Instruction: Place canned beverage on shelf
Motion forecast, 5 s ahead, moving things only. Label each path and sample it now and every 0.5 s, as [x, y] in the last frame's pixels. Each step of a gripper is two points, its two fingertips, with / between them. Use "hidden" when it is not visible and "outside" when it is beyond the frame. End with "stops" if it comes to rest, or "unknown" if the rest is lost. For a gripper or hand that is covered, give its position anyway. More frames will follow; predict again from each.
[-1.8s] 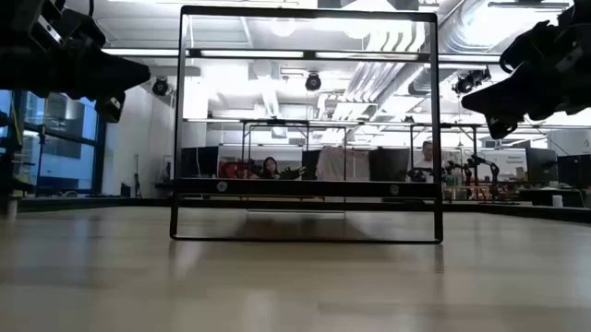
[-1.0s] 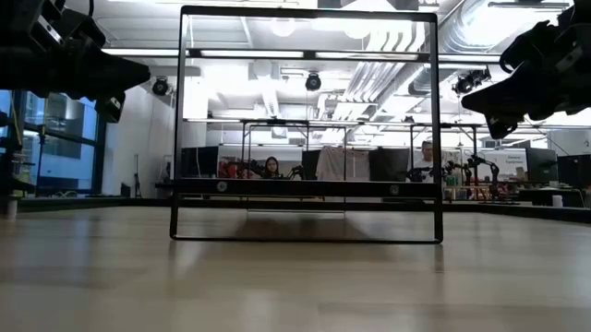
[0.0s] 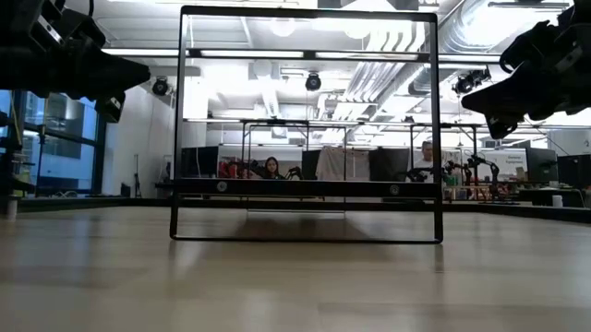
robot's left gripper: [151, 77]/[151, 76] [151, 77]/[151, 77] [151, 77]/[151, 76] [151, 77]/[151, 76] [151, 77]/[151, 76] [151, 75]/[151, 75] [160, 76]/[158, 66] outside outside outside [138, 31]/outside

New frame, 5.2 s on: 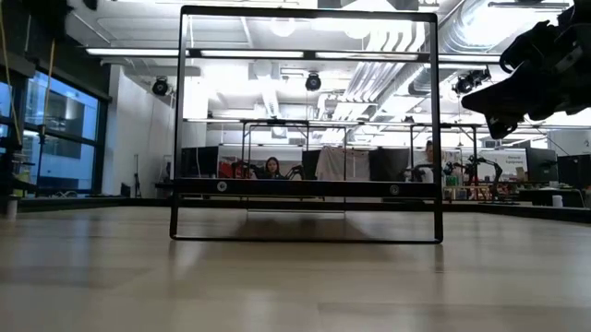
pink and white beverage can: hidden hidden hidden hidden hidden hidden [57, 51] [194, 32] [254, 87] [259, 139] [264, 149]
robot's left gripper: [56, 42]/[88, 13] outside outside outside outside outside [52, 35]/[70, 12] [197, 14]/[207, 1] [250, 89]/[256, 83] [255, 132]/[260, 127] [264, 135]/[270, 131]

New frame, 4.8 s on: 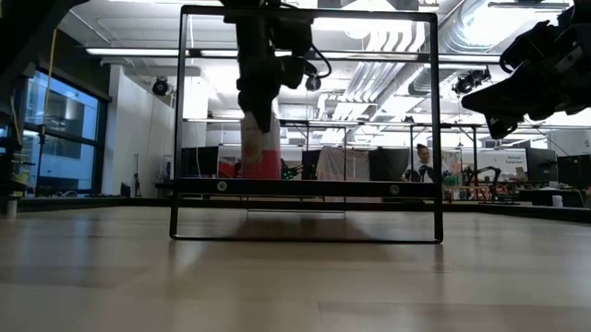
robot's left gripper: [258, 136]/[262, 131] [263, 135]/[269, 131] [262, 135]/[269, 130] [281, 94]/[292, 83] [293, 10]/outside outside outside [237, 9]/outside [234, 4]/outside [241, 22]/outside [238, 28]/outside
robot's right gripper: [461, 106]/[461, 106] [461, 106]/[461, 106] [461, 106]/[461, 106] [461, 106]/[461, 106] [461, 106]/[461, 106] [461, 106]/[461, 106] [460, 106]/[460, 106] [451, 66]/[451, 66] [461, 8]/[461, 8] outside [365, 8]/[365, 9]

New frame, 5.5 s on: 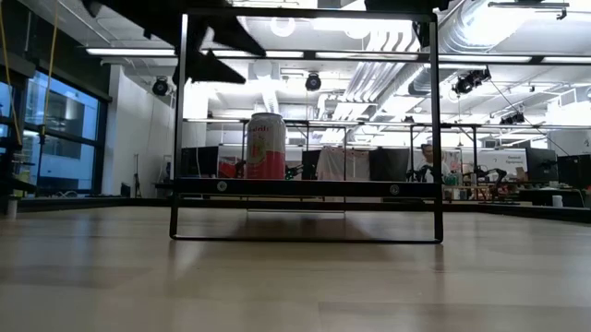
pink and white beverage can: [266, 150] [266, 150] [266, 150] [266, 150] [266, 150] [266, 147] [267, 136] [266, 137] [265, 153] stops
robot's left gripper: [248, 83]/[263, 63] [246, 105]/[264, 91] [244, 109]/[267, 94] [229, 120]/[264, 107] [247, 146]/[283, 137] [257, 149]/[283, 142] [279, 112]/[290, 104] [273, 141]/[278, 137] [273, 149]/[279, 147] [276, 144]/[282, 142] [282, 123]/[288, 120]
robot's right gripper: [365, 7]/[365, 9] [366, 10]/[366, 12] [367, 14]/[367, 16] [368, 15]/[368, 17] stops

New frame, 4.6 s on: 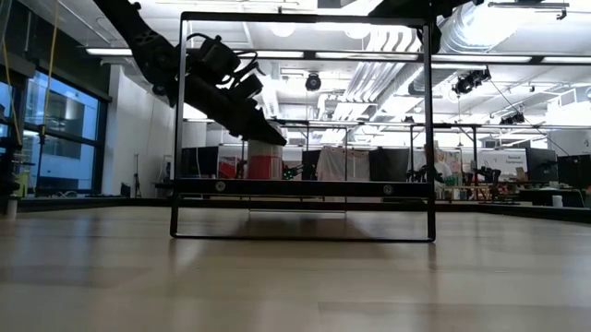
robot's left gripper: [276, 143]/[282, 141] [283, 114]/[290, 110] [272, 29]/[276, 4] outside outside outside outside outside outside stops
robot's right gripper: [368, 19]/[368, 21] [368, 19]/[368, 21] [367, 17]/[367, 19] outside outside outside outside outside outside outside outside

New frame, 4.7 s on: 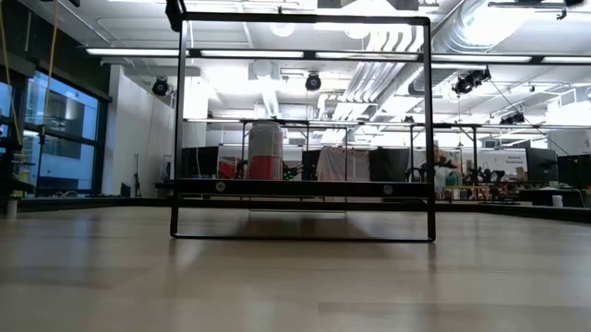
orange and white beverage can: hidden hidden hidden hidden [507, 21] [372, 5] [321, 6] [329, 31] [340, 92] [340, 129] [340, 137]
robot's right gripper: outside/[587, 12] outside outside outside outside outside/[368, 5] outside/[341, 7] outside/[345, 21] [340, 95]/[350, 100] [345, 124]/[354, 129] [337, 126]/[348, 131]

